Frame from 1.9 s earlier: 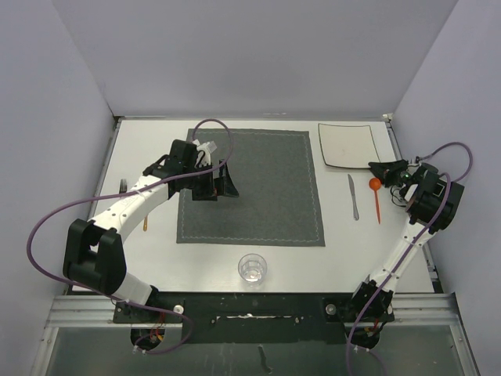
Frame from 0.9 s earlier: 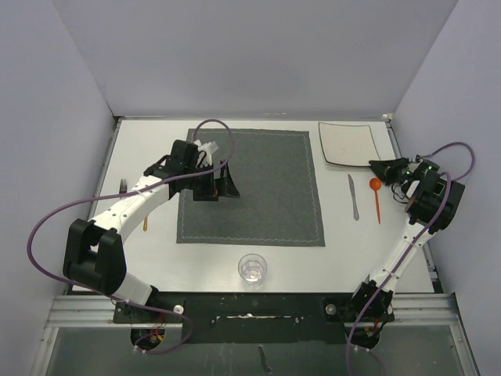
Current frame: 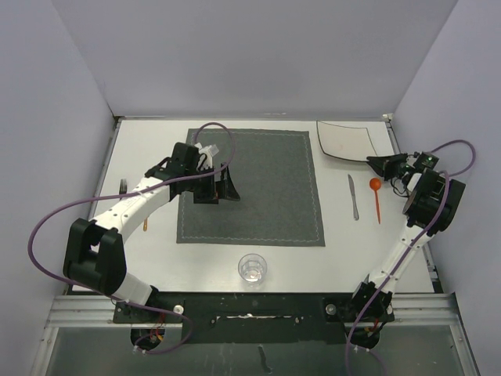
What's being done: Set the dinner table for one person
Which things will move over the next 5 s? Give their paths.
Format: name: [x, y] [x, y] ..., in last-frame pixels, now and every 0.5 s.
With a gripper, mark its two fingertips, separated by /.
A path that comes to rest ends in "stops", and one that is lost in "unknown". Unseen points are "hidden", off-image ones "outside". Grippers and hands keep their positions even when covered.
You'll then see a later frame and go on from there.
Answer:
square white plate: [345, 143] [347, 143] [346, 142] [346, 141] [347, 139] [346, 139] [343, 140] [339, 138] [335, 136] [328, 136] [316, 137]
robot's left gripper: [219, 201]/[239, 198] [219, 202]/[239, 198] [219, 202]/[240, 198] [221, 203]/[241, 199] [221, 203]/[242, 200] [222, 204]/[243, 201] [222, 204]/[243, 201] [223, 204]/[243, 201] [223, 208]/[244, 205] stops
robot's right gripper: [369, 158]/[369, 160] [371, 157]/[371, 158] [371, 154]/[370, 156] [370, 152]/[370, 154] [370, 151]/[370, 154] [369, 152]/[369, 154] [366, 152]/[366, 154] [364, 150]/[364, 153] [361, 148]/[360, 150] [353, 147]/[352, 149] [342, 149]/[341, 151]

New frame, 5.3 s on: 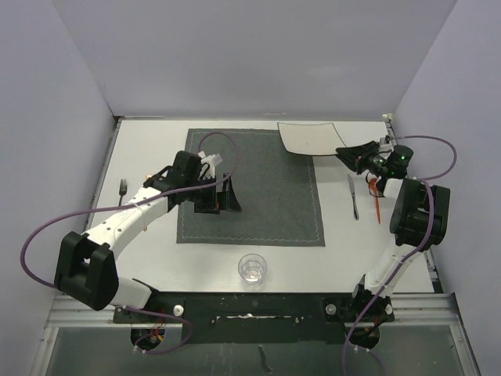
square white plate: [311, 139] [301, 141] [291, 147] [276, 151] [264, 159] [257, 163] [251, 163] [252, 162] [253, 165] [253, 168] [251, 169]
robot's left gripper: [220, 211]/[241, 209] [218, 213]/[239, 211] [213, 217]/[235, 216] [209, 222]/[231, 221] [204, 228]/[226, 229] [200, 236]/[222, 238] [197, 241]/[220, 243] [196, 241]/[218, 244] [186, 234]/[210, 237] [182, 232]/[207, 234] [181, 231]/[206, 233]
robot's right gripper: [337, 150]/[337, 153] [329, 153]/[328, 155] [317, 157]/[317, 160] [304, 158]/[305, 160] [287, 169]/[288, 171] [281, 170]/[282, 172] [272, 172]/[274, 174] [273, 171]/[274, 173] [274, 172]/[275, 174] stops

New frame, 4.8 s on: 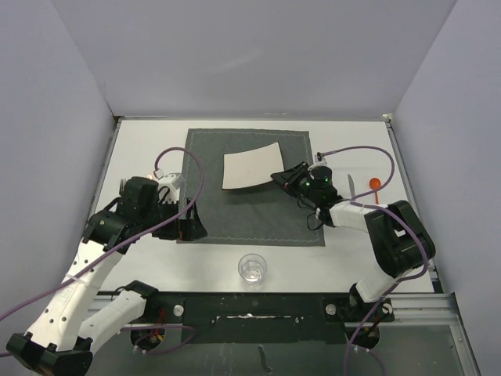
square white plate: [253, 168] [247, 171] [245, 168] [244, 165] [244, 164] [243, 163] [244, 162] [246, 164] [247, 166] stops
robot's right gripper: [272, 176]/[273, 177] [266, 179]/[267, 180] [262, 176]/[263, 178] [263, 174]/[264, 176] [262, 170]/[264, 172] [261, 174]/[262, 176] [263, 173]/[264, 175] [266, 176]/[267, 178] [267, 180]/[268, 182] [269, 181]/[270, 183] [268, 186]/[269, 188]

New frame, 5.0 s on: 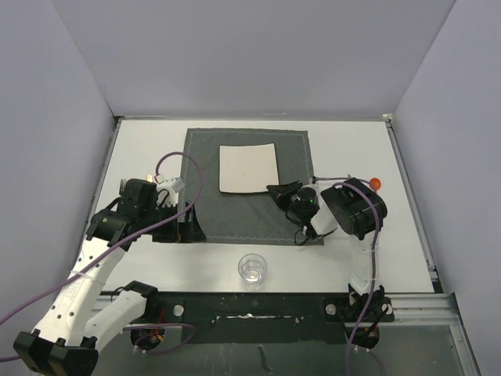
robot's left gripper: [182, 238]/[206, 238] [182, 238]/[206, 238] [182, 238]/[206, 238] [181, 238]/[205, 237] [181, 237]/[205, 237] [181, 238]/[205, 237] [180, 236]/[204, 235] [178, 229]/[204, 224] [174, 229]/[200, 222] [170, 236]/[197, 228] [170, 237]/[197, 229]
robot's right gripper: [268, 186]/[268, 188] [266, 186]/[267, 188] [265, 186]/[266, 188] [262, 187]/[263, 188] [264, 187]/[265, 192] [266, 186]/[272, 196] [289, 144]/[300, 153] [287, 180]/[304, 180] [281, 261]/[298, 251] [264, 285]/[280, 274] [247, 260]/[265, 251]

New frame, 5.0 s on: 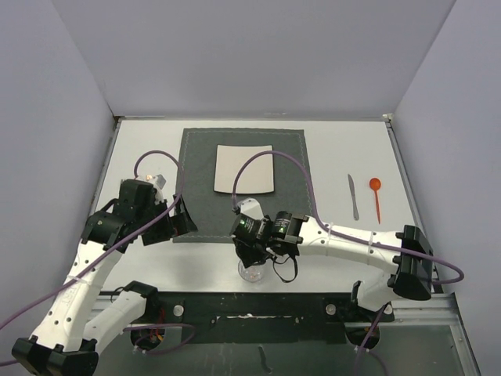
clear drinking glass: [252, 269] [252, 269] [251, 269] [251, 258] [266, 196] [281, 150] [287, 146] [285, 150] [288, 149] stops
robot's left gripper: [170, 237]/[197, 229] [171, 240]/[198, 232] [171, 240]/[198, 231] [172, 239]/[198, 230] [173, 238]/[200, 229] [174, 236]/[201, 228] [176, 234]/[203, 226] [178, 230]/[205, 223] [180, 231]/[207, 225] stops
robot's right gripper: [247, 259]/[264, 250] [252, 262]/[269, 254] [260, 274]/[266, 271] [257, 263]/[259, 262] [268, 198]/[271, 198] [291, 152]/[293, 152] [295, 150]/[297, 151] [294, 154]/[296, 155] [297, 151]/[300, 152] [299, 150]/[302, 151] [298, 149]/[304, 150]

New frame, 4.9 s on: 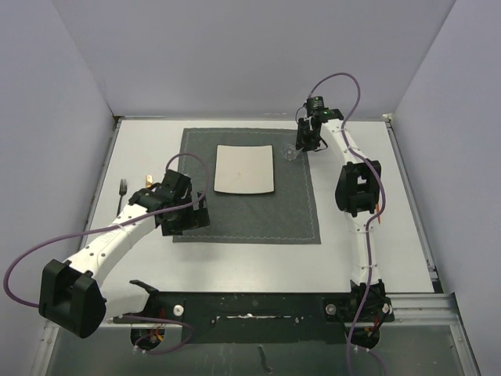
robot's left gripper: [182, 233]/[210, 227] [184, 235]/[211, 229] [186, 238]/[213, 232] [188, 238]/[215, 232] [190, 235]/[217, 231] [192, 239]/[218, 236] [192, 242]/[218, 240] [192, 243]/[218, 241] [192, 243]/[218, 241] [192, 243]/[218, 241] [189, 233]/[216, 232]
robot's right gripper: [298, 150]/[303, 150] [295, 143]/[304, 145] [296, 141]/[307, 143] [304, 121]/[318, 123] [325, 155]/[341, 157] [328, 191]/[344, 192] [339, 188]/[355, 189] [347, 191]/[363, 193] [345, 195]/[361, 197] [347, 201]/[362, 202] [339, 202]/[354, 201]

